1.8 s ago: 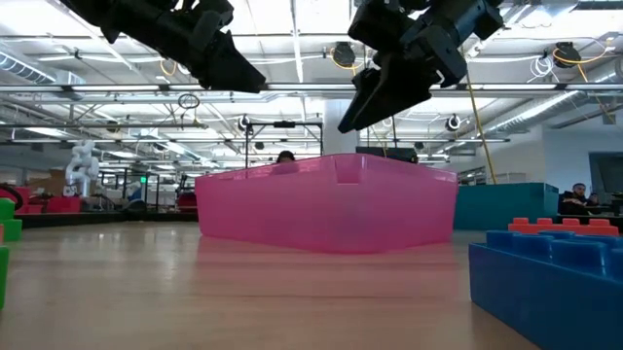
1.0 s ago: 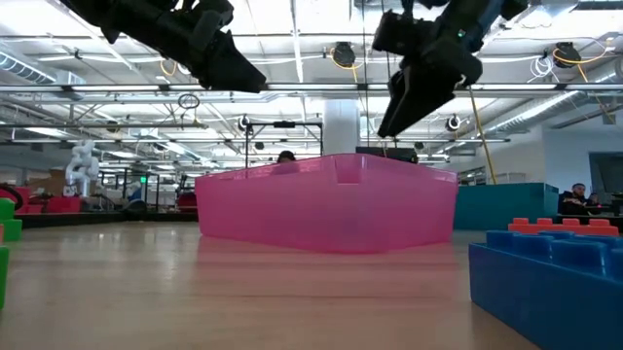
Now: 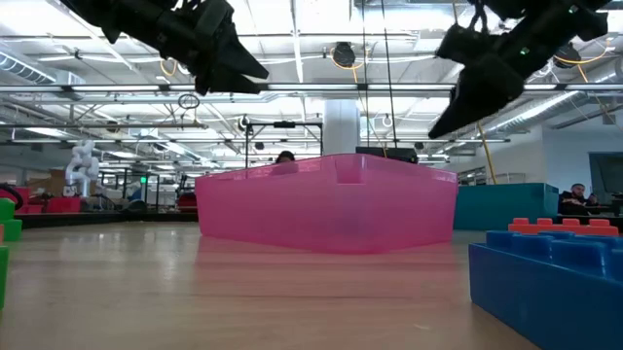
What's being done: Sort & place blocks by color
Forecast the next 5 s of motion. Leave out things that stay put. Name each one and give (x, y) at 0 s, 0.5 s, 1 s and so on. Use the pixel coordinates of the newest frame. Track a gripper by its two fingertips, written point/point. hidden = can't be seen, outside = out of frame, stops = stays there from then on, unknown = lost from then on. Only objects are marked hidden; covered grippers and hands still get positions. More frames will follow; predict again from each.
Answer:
green block: (5, 220) (5, 220) (5, 220) (5, 220) (5, 220) (5, 220) (7, 220) (15, 220) (19, 221) hidden hidden
robot's left gripper: (261, 90)/(268, 76) (256, 100)/(265, 83) (231, 111)/(241, 94) (86, 124)/(108, 122) (7, 132)/(23, 133) outside outside outside outside (60, 119)/(62, 110) outside
robot's right gripper: (435, 130)/(433, 131) (407, 110)/(412, 109) (408, 105)/(413, 106) (404, 91)/(410, 91) (400, 94)/(406, 95) stops

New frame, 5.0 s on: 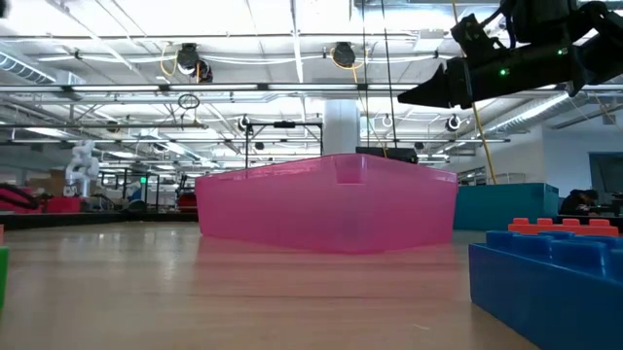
small red block: (1, 234) (1, 234) (1, 234) (1, 234) (1, 234) (29, 234) (65, 233) (100, 232) (206, 153) (316, 73) (359, 70)
robot's left gripper: outside outside outside outside (60, 172)/outside (42, 196)/outside (20, 248)/outside (91, 242)/(50, 248) (213, 121)/(196, 117) (310, 90)/(311, 89) (361, 82)/(362, 78)
robot's right gripper: (400, 96)/(406, 97) (399, 88)/(405, 90) (399, 87)/(405, 90) (399, 88)/(405, 91) (400, 95)/(406, 96) (400, 97)/(406, 98) (400, 97)/(406, 98) (400, 95)/(406, 96) (400, 96)/(406, 98) (399, 82)/(404, 84) (393, 57)/(397, 62)

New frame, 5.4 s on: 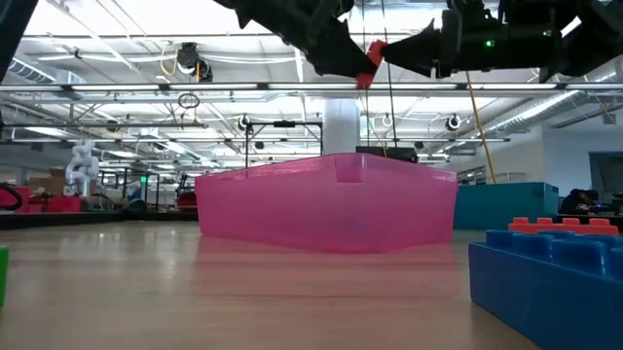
small red block: (372, 64) (373, 61) (377, 70) (414, 122) (437, 154) hidden hidden hidden hidden hidden hidden
robot's left gripper: (372, 76)/(373, 71) (380, 64)/(380, 58) (374, 74)/(378, 67) (302, 99)/(312, 105) (286, 118)/(293, 122) (296, 114)/(302, 119) (278, 134)/(281, 137) (284, 170)/(283, 172) (306, 181)/(305, 182) (307, 201)/(306, 202) (309, 204)/(309, 207)
robot's right gripper: (382, 52)/(386, 58) (367, 48)/(370, 58) (368, 56)/(371, 60) (411, 128)/(418, 123) (426, 148)/(436, 142) (420, 147)/(439, 140) (400, 116)/(413, 120) (398, 106)/(409, 110) (399, 103)/(407, 109) (400, 91)/(407, 98) (402, 92)/(408, 101)

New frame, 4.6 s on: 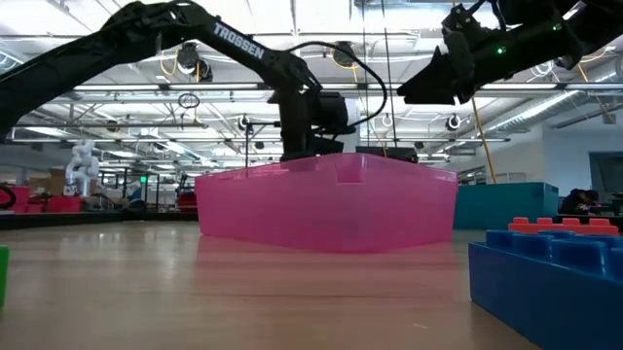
robot's left gripper: (306, 206)/(305, 207) (305, 205)/(305, 207) (299, 206)/(299, 209) (305, 207)/(301, 208) (304, 214)/(301, 217) (278, 220)/(274, 219) (279, 216)/(276, 216) (286, 215)/(286, 217) (278, 214)/(277, 215) (295, 211)/(299, 212) (309, 211)/(321, 211)

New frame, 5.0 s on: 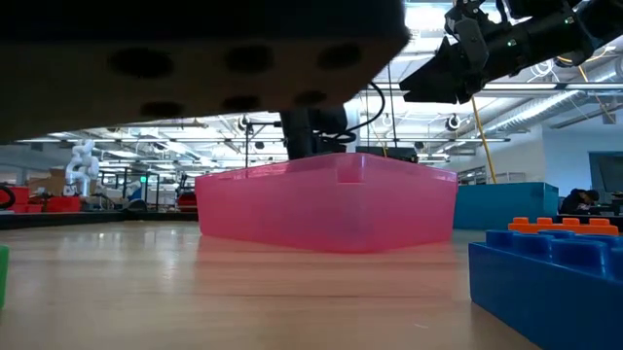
robot's left gripper: (309, 211)/(321, 211) (317, 208)/(325, 210) (312, 218)/(317, 220) (310, 221)/(312, 223) (310, 192)/(312, 193) (320, 136)/(320, 134) (318, 179)/(317, 177) (309, 186)/(305, 186) (325, 118)/(330, 118) (325, 126)/(334, 123) (292, 66)/(297, 57)
robot's right gripper: (403, 84)/(407, 96) (403, 84)/(407, 96) (403, 85)/(407, 96) (403, 86)/(407, 97) (404, 87)/(408, 97) (404, 87)/(408, 97) (408, 75)/(410, 87) (409, 73)/(411, 86) (419, 97)/(423, 111) (432, 110)/(432, 122) (441, 123)/(440, 136)

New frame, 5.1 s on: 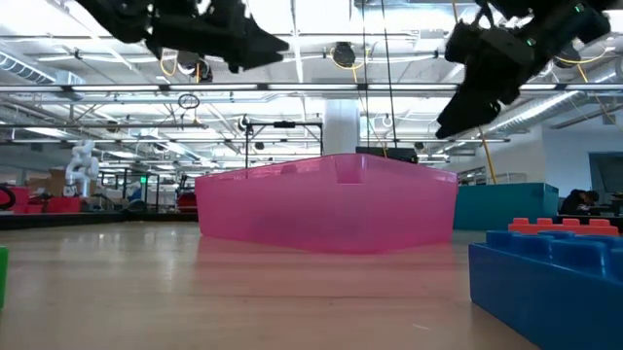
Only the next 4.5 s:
long red block: (563, 232) (563, 232) (563, 232) (565, 232) (564, 231) (547, 212) (531, 193) (518, 178) hidden hidden
robot's left gripper: (285, 56)/(289, 46) (271, 51)/(275, 43) (271, 46)/(276, 36) (272, 44)/(277, 33) (272, 45)/(277, 34) (272, 41)/(277, 30) (272, 42)/(277, 30) (272, 42)/(277, 31) (272, 45)/(277, 34) (273, 48)/(277, 36)
robot's right gripper: (442, 117)/(441, 131) (495, 136)/(487, 149) (571, 181)/(558, 186) (598, 234)/(574, 225) (589, 236)/(578, 230) (556, 149)/(555, 146) (515, 145)/(519, 138) (521, 173)/(529, 157) (507, 155)/(521, 154) (597, 119)/(616, 140)

